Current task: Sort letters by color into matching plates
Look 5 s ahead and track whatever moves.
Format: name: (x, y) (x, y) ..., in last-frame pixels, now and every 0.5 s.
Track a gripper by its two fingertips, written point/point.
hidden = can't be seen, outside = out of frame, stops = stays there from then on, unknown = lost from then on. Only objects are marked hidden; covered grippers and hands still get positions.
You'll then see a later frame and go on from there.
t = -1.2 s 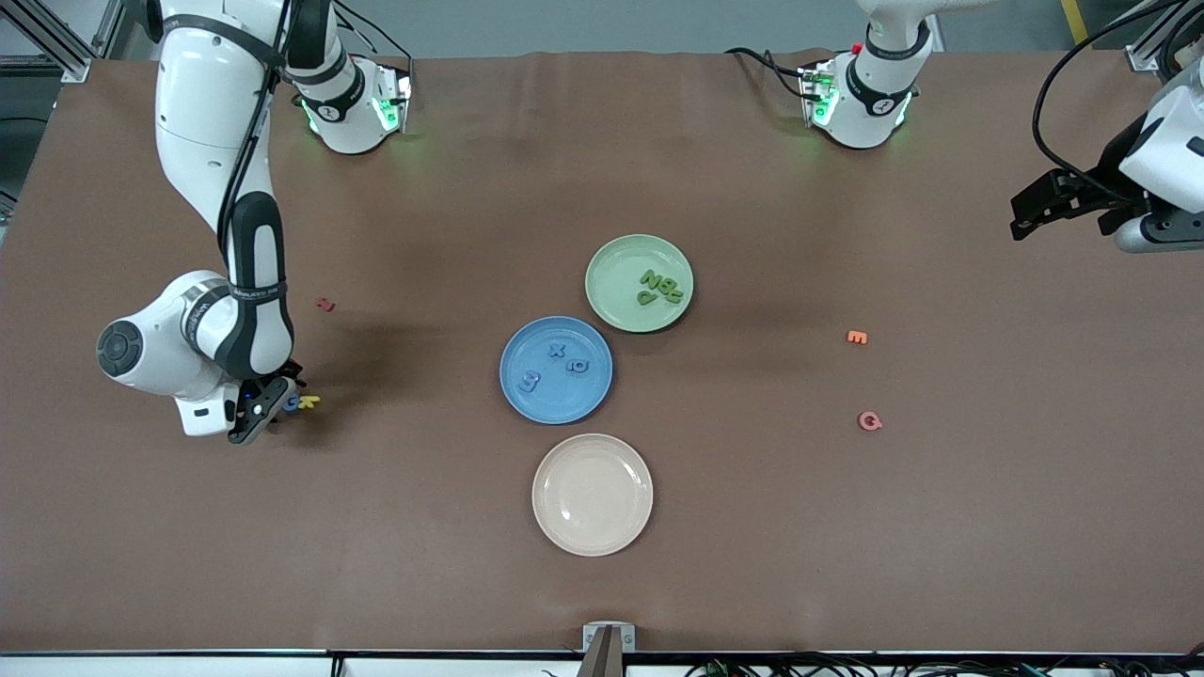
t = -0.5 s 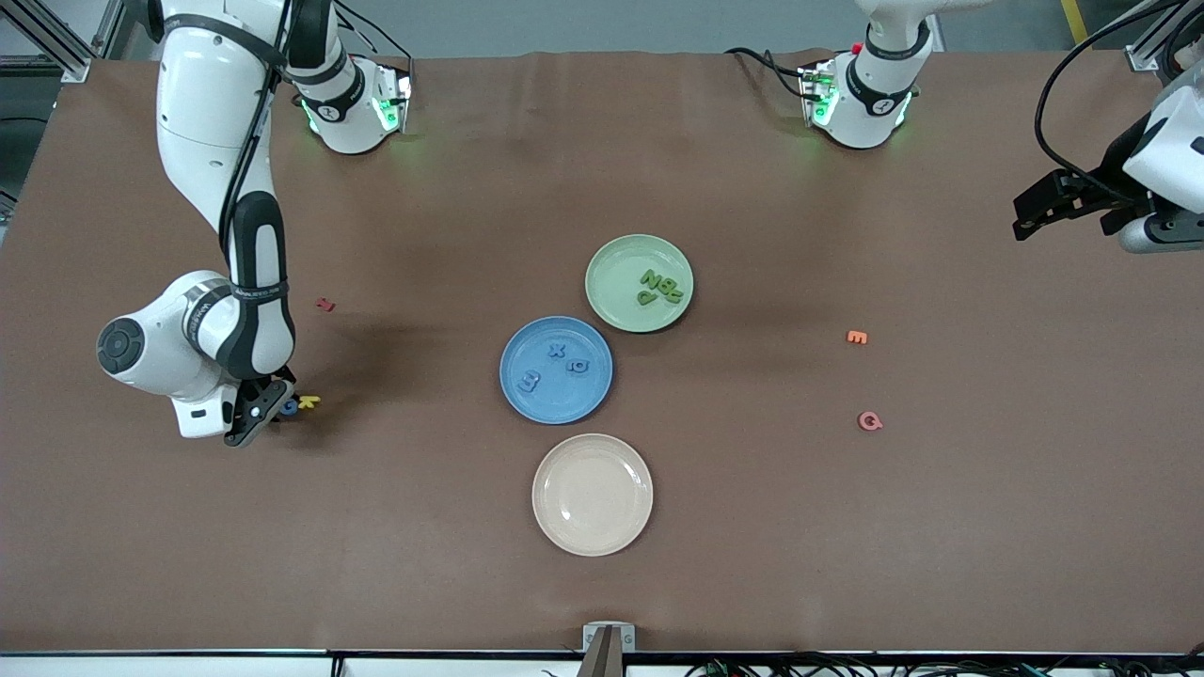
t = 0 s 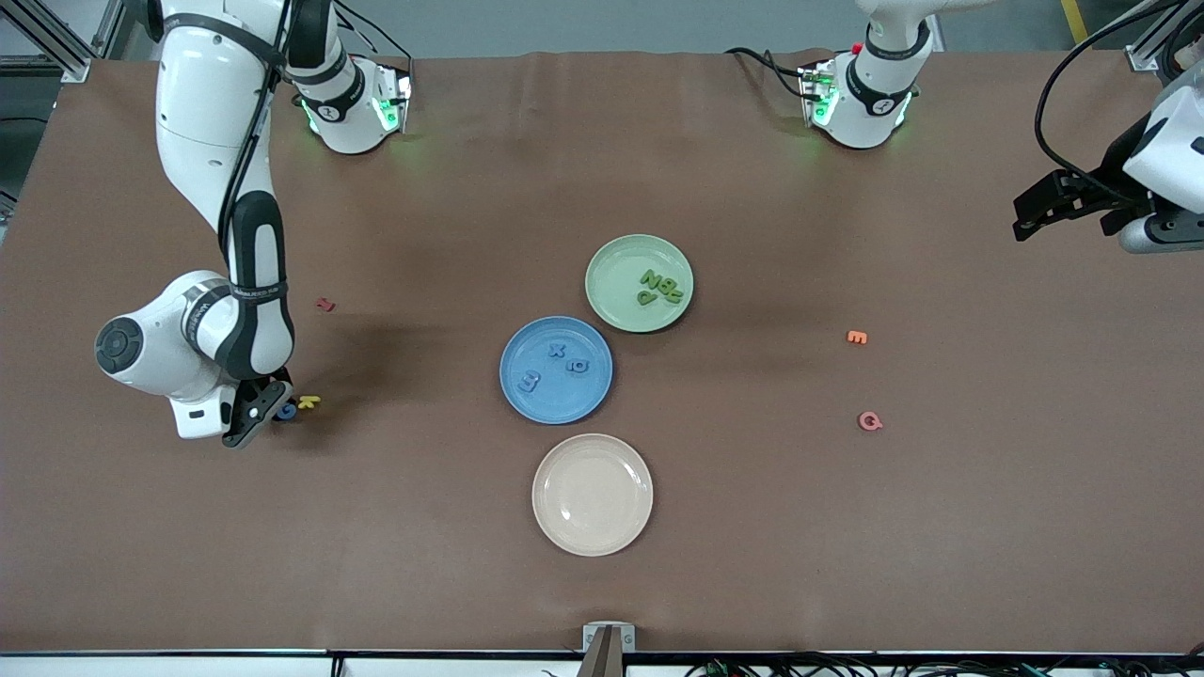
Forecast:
small blue letter: (286, 410) (293, 411) (300, 412) hidden (421, 382) (497, 371) (539, 367) stops
robot's right gripper: (278, 415)/(290, 401) (271, 422)/(284, 408) (283, 421)/(297, 406) (338, 393)/(354, 382) (415, 377)/(434, 373) (499, 366)/(517, 368) (530, 360)/(547, 363) (521, 360)/(555, 367) (502, 355)/(550, 365) (467, 323)/(523, 331) (434, 309)/(495, 315)

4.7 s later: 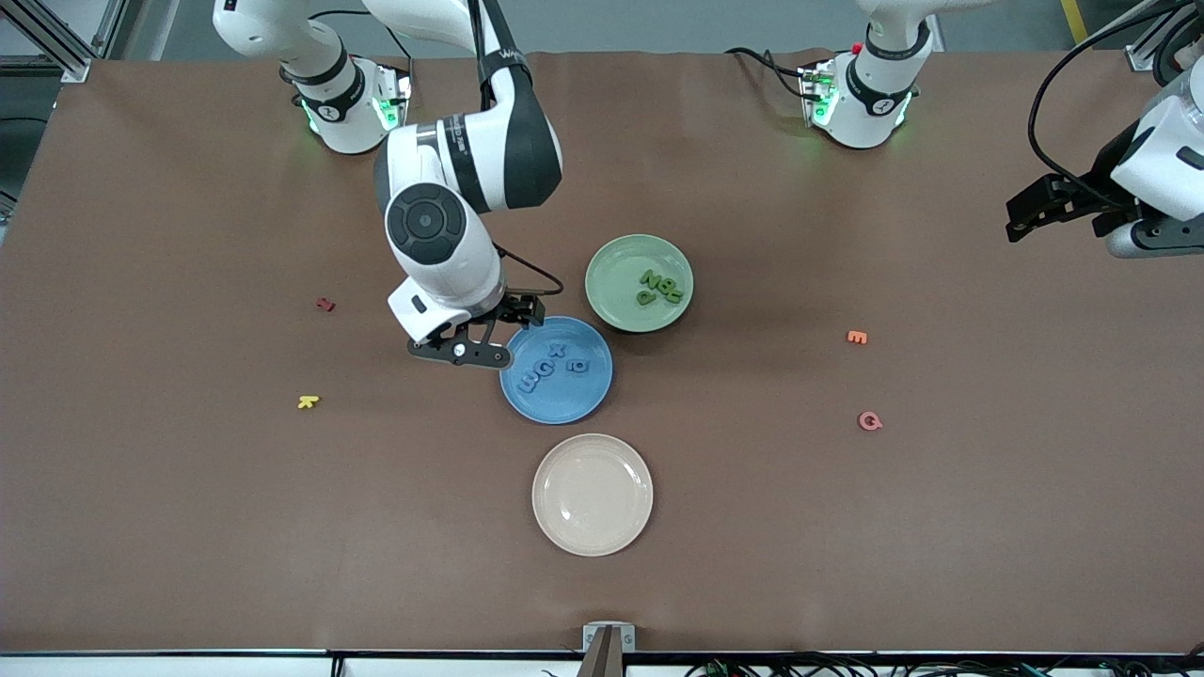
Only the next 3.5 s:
robot's right gripper: (467, 314)/(525, 321) (388, 311)/(452, 316) (299, 305)/(367, 303) (198, 282)/(268, 283) (76, 242)/(151, 244) (31, 244)/(108, 246) (13, 251)/(88, 256) (10, 253)/(87, 258)

